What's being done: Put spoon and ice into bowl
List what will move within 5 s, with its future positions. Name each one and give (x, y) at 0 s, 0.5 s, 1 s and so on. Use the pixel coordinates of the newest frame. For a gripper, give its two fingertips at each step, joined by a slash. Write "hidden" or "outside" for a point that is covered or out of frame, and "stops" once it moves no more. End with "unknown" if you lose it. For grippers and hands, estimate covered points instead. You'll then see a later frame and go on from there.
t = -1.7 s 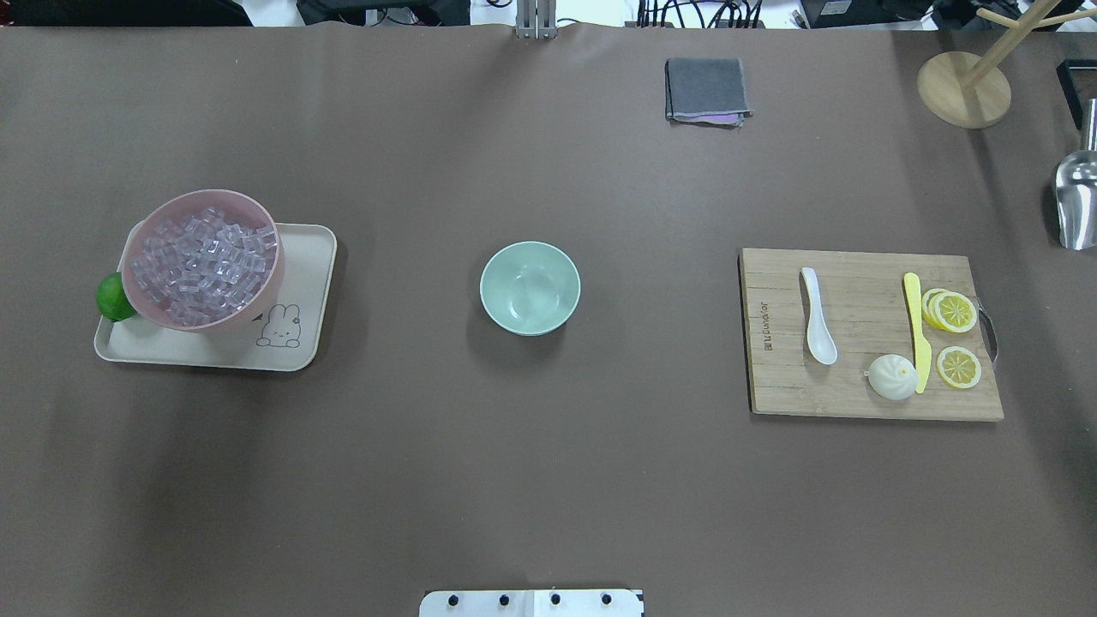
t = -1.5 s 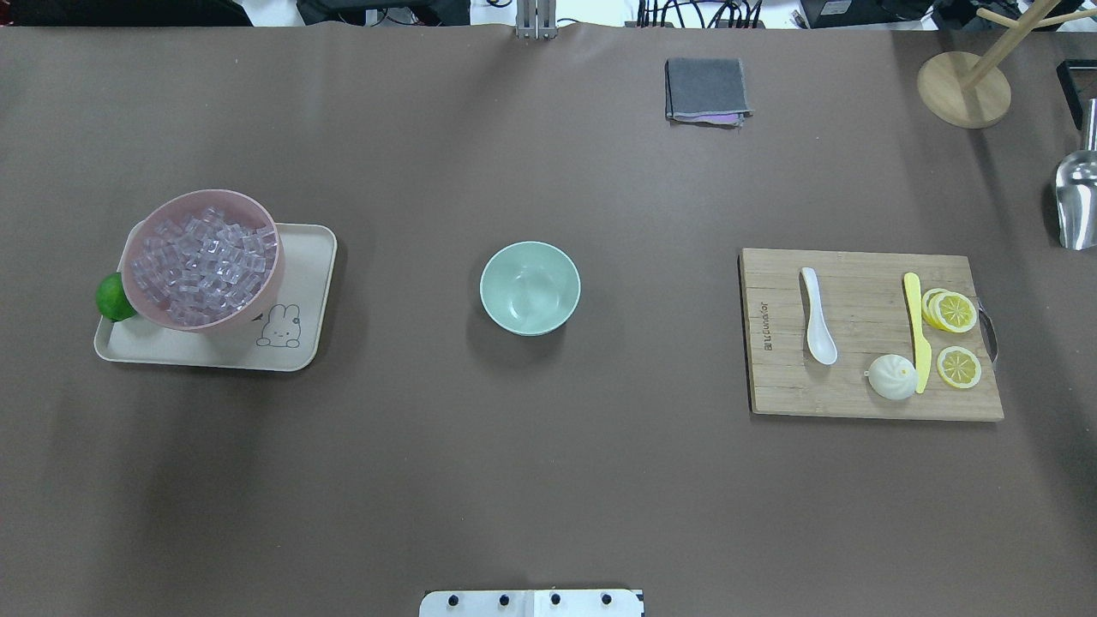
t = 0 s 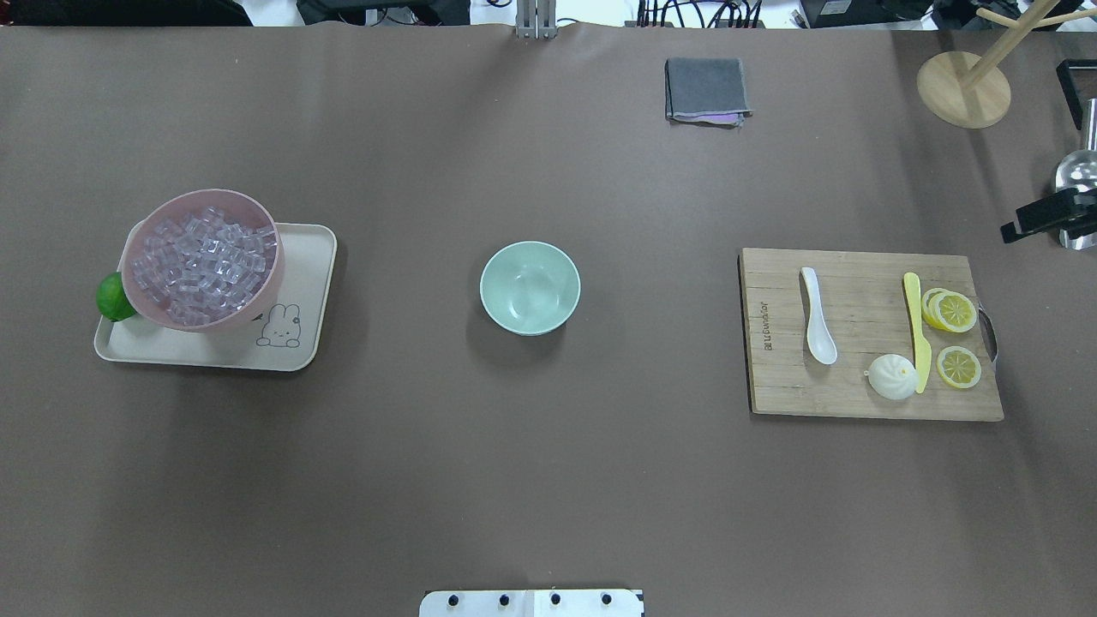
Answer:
white ceramic spoon: (819, 319) (819, 319) (819, 319) (814, 320) (804, 322) (799, 324) (724, 300) (645, 276) (583, 260) (551, 258) (541, 268)
robot's left gripper: outside (18, 198)/(85, 176) (70, 199)/(136, 176) (84, 202)/(150, 178) (85, 202)/(150, 178) (85, 202)/(150, 178) (104, 215)/(169, 189) (136, 225)/(197, 204) (153, 240)/(207, 222) (162, 250)/(214, 233) (155, 249)/(206, 233)
robot's right gripper: (1001, 237)/(1062, 233) (882, 273)/(939, 268) (802, 300)/(857, 296) (788, 303)/(837, 301) (784, 300)/(811, 300) (784, 298)/(795, 298) (741, 276)/(751, 278) (651, 241)/(662, 245) (590, 226)/(600, 232) (568, 226)/(577, 233) (556, 226)/(566, 235)

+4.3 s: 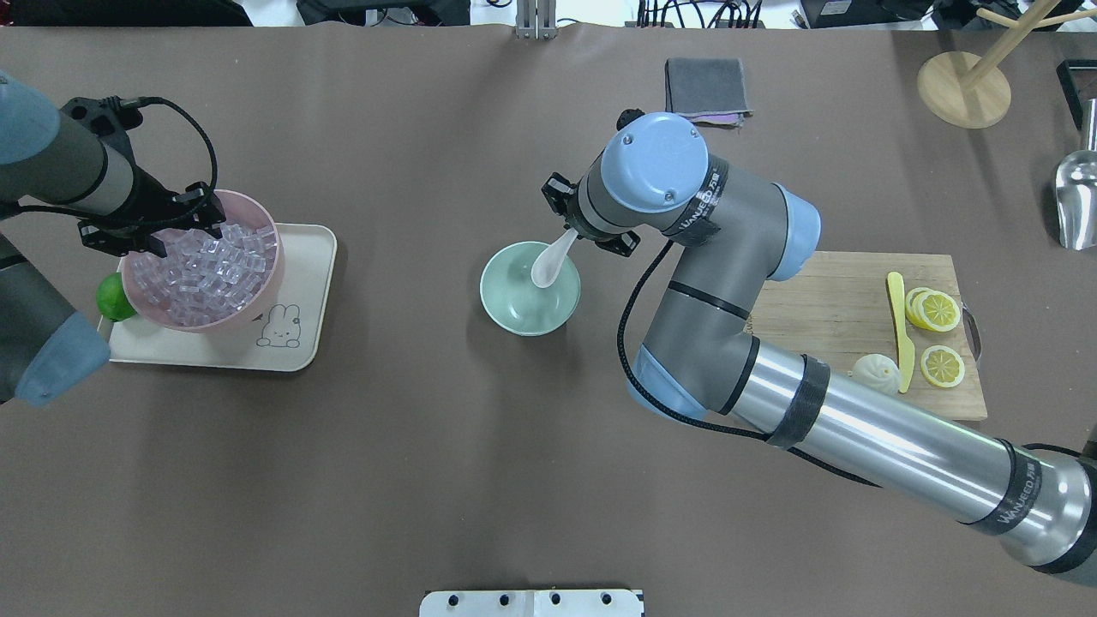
white ceramic spoon: (554, 257) (545, 262) (533, 281) (536, 279) stops
clear ice cube: (194, 238) (194, 238) (194, 238) (194, 238) (194, 238) (200, 233) (279, 213) (408, 240) (508, 276) (533, 315) (533, 315)
robot's left gripper: (162, 248)/(215, 231) (157, 250)/(208, 234) (154, 251)/(204, 236) (160, 251)/(206, 237) (165, 249)/(198, 239) (190, 232)/(213, 225) (259, 206)/(283, 199) (416, 245)/(439, 238) (492, 269)/(523, 261) (455, 258)/(521, 239) (315, 232)/(388, 230)
robot's right gripper: (573, 225)/(582, 232) (558, 228)/(567, 235) (544, 215)/(576, 243) (561, 200)/(613, 239) (592, 196)/(646, 234) (617, 194)/(672, 231) (707, 196)/(766, 227) (828, 206)/(894, 222) (897, 204)/(965, 216) (913, 203)/(982, 214) (966, 208)/(1037, 211)

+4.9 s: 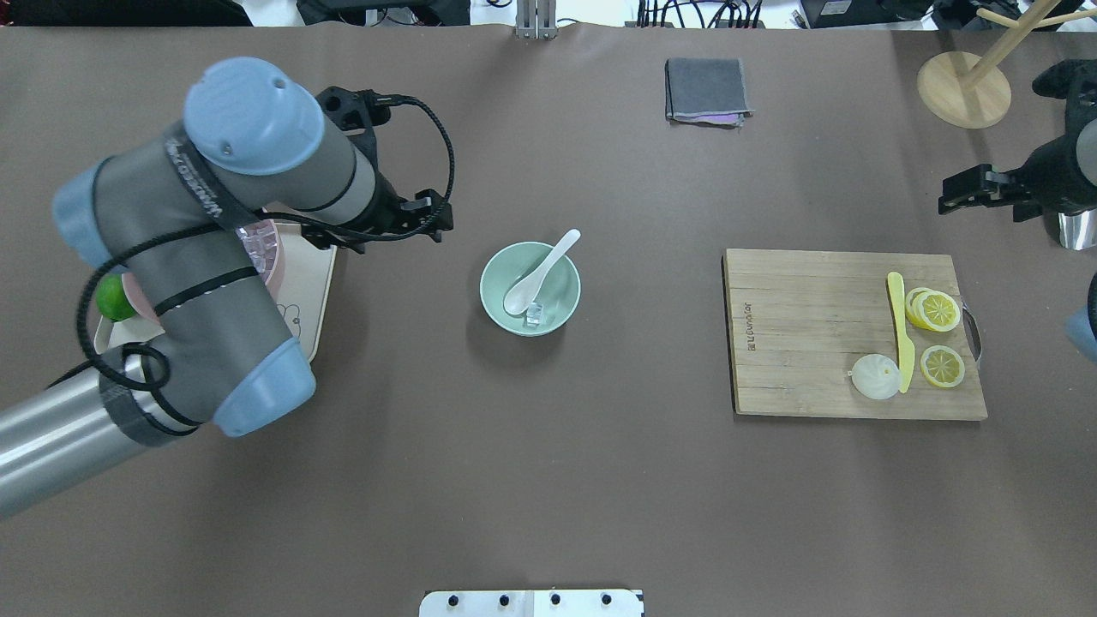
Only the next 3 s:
robot's left gripper: (348, 240)/(418, 233) (158, 198)/(234, 214) outside outside outside outside outside
robot's right gripper: (951, 207)/(1021, 212) (1028, 207)/outside outside outside stops

